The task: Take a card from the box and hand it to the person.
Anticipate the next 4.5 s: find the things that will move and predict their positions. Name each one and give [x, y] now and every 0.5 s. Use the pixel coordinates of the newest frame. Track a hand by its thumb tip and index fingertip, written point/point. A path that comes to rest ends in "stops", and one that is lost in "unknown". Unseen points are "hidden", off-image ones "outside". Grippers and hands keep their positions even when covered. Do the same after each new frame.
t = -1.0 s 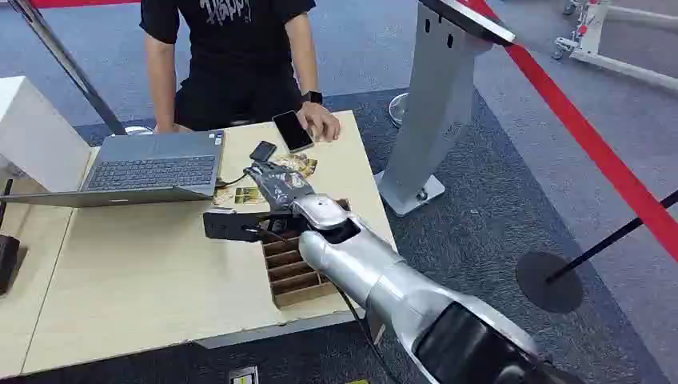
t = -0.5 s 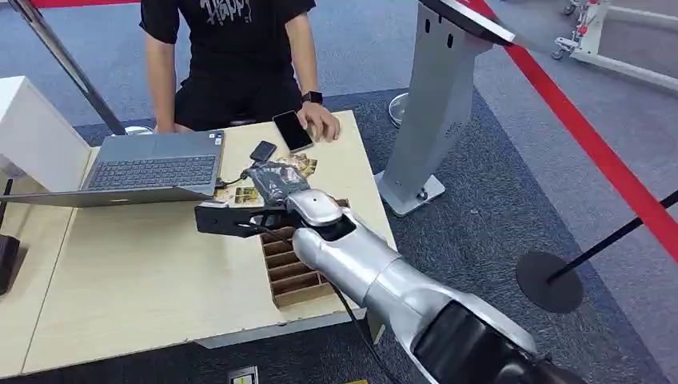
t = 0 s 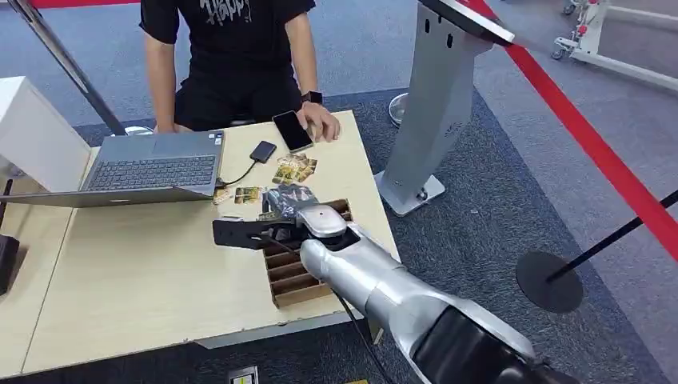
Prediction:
five-fingered robot hand: [272, 217]/[262, 205] [276, 218]/[266, 210] [277, 219]/[268, 213] [276, 219]/[266, 214] [271, 217]/[262, 211] [266, 208]/[257, 201] [263, 176]/[256, 162] [270, 131]/[266, 110] [274, 136]/[261, 104] [278, 140]/[255, 98]
human hand on the right: [305, 128]/[317, 140] [305, 128]/[317, 140] [305, 128]/[317, 140] [305, 128]/[317, 140] [305, 128]/[317, 140] [306, 128]/[317, 140] [295, 126]/[307, 137] [243, 124]/[251, 132] [219, 128]/[227, 135] [195, 133]/[202, 138]

